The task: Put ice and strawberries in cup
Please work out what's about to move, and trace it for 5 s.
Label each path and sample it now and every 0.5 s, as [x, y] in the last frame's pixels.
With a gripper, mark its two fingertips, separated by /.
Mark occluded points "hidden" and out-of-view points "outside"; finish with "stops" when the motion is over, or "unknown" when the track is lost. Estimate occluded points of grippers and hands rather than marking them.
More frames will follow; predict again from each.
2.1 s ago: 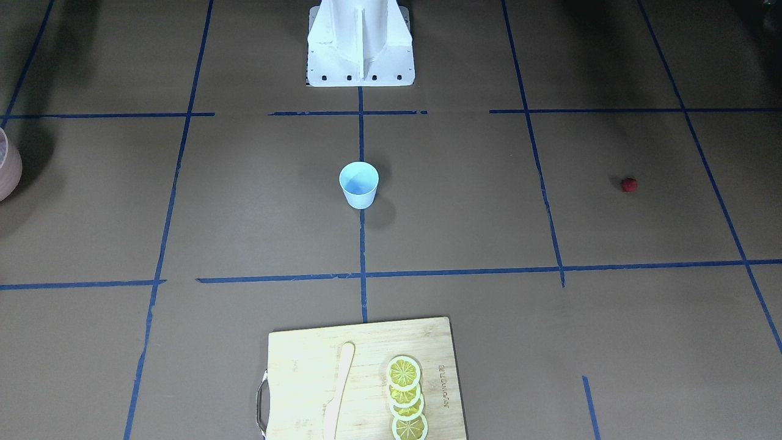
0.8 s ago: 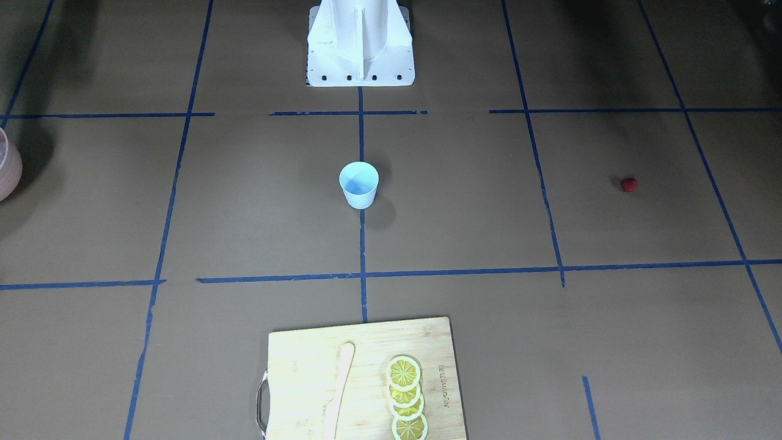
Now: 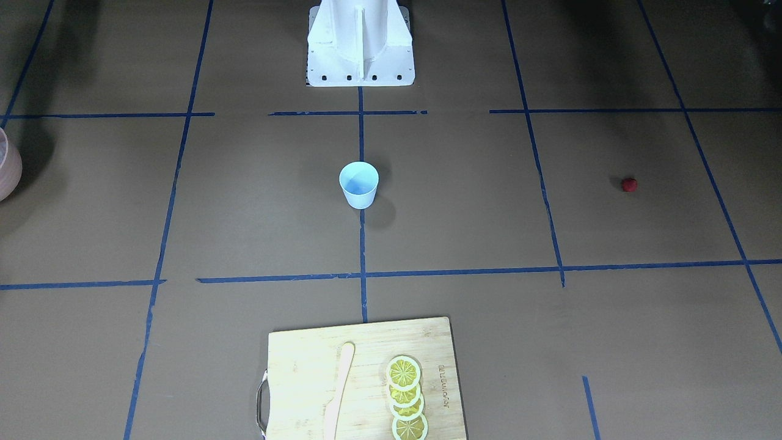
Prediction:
clear ice cube: hidden hidden hidden [70, 186] [214, 171] [329, 164] [359, 170] hidden hidden [363, 189] [363, 189]
black gripper: outside outside outside [59, 187]/[82, 182] [205, 173]/[224, 169] [320, 165]/[337, 163] [352, 170]/[368, 169] [352, 169]/[369, 168] [345, 171]/[370, 169] [320, 179]/[371, 174] [210, 179]/[271, 172]

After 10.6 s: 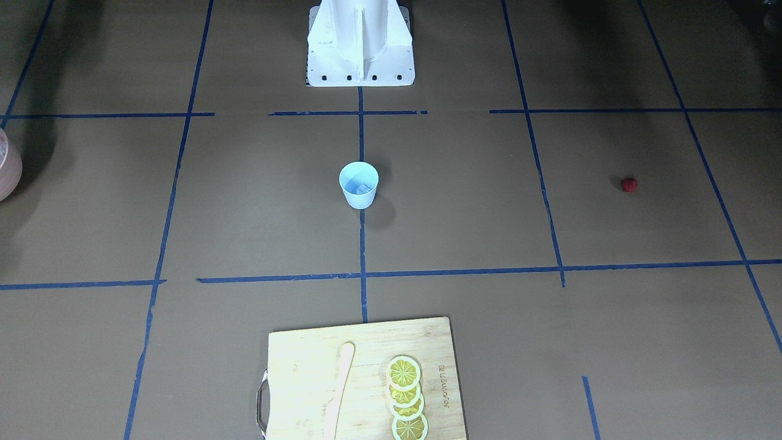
clear ice cube: hidden hidden hidden hidden hidden hidden [127, 167] [212, 167] [340, 166] [352, 171] [363, 177]
black gripper: outside outside outside outside outside outside [116, 169]/[138, 164] [202, 168]/[222, 164] [332, 167]/[348, 164] [344, 172]/[360, 168] [353, 176]/[371, 172]

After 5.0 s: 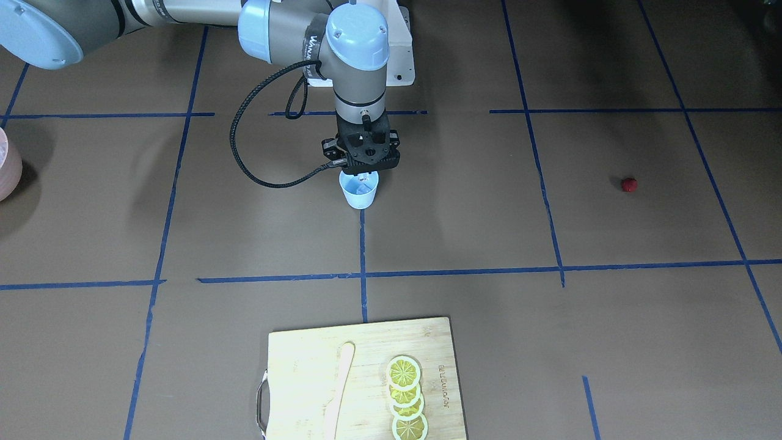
black gripper: [354, 176]/[371, 172] [331, 178]/[371, 172] [278, 184]/[334, 175] [166, 194]/[228, 182] [67, 197]/[133, 180] outside outside outside outside outside outside

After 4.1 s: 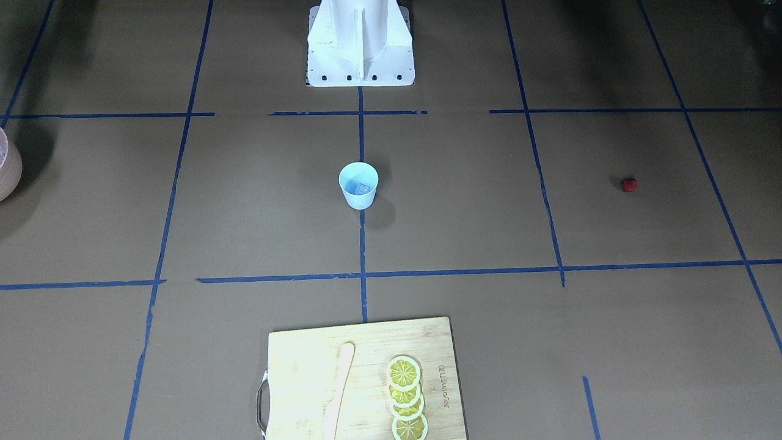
clear ice cube: hidden hidden hidden hidden hidden hidden hidden hidden [168, 158] [264, 162] [353, 166]
black gripper: outside outside outside outside outside outside outside outside [161, 164]/[180, 158] [257, 167]/[275, 162] [346, 170]/[362, 166]

